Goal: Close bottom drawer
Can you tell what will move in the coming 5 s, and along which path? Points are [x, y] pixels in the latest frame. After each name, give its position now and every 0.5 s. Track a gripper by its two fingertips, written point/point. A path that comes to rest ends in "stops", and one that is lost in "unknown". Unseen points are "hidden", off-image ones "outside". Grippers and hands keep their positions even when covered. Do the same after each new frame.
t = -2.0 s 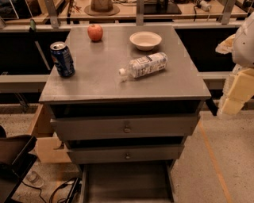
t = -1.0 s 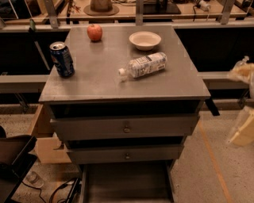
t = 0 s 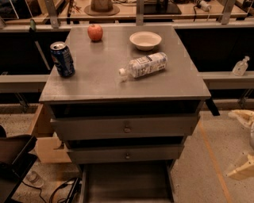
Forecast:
white robot gripper with yellow fingers: [229, 114]/[227, 175] [220, 130]/[218, 175] [211, 146]/[210, 175] [206, 167]/[205, 179] [207, 190]/[206, 194] [207, 196]/[206, 200] [207, 198]/[206, 201] [199, 193]/[199, 197] [188, 196]/[188, 199] [179, 198]/[179, 201] outside

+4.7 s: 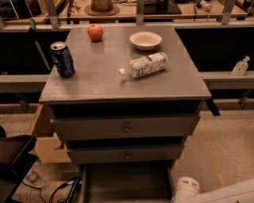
grey wooden drawer with round knob: [127, 188] [127, 188] [127, 188] [127, 188] [127, 188] [127, 188] [127, 187] [127, 184] [127, 182] [127, 181] [127, 179]
white robot gripper with yellow fingers: [176, 199]/[176, 201] outside outside outside outside outside outside outside outside outside [146, 199]/[146, 201]

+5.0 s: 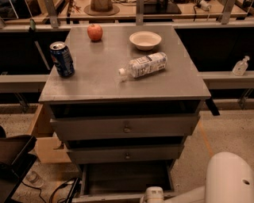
grey wooden drawer with round knob: [127, 179] [127, 176] [127, 172] [126, 169] [126, 167] stops
white robot gripper with yellow fingers: [146, 199]/[146, 201] [146, 192]/[146, 195] [145, 185]/[145, 188] [144, 178]/[144, 181] [142, 173]/[142, 176] [140, 172]/[140, 176] [139, 172]/[139, 175] [139, 172]/[139, 175] [138, 171]/[138, 175] [139, 172]/[139, 175] [150, 184]/[150, 187]

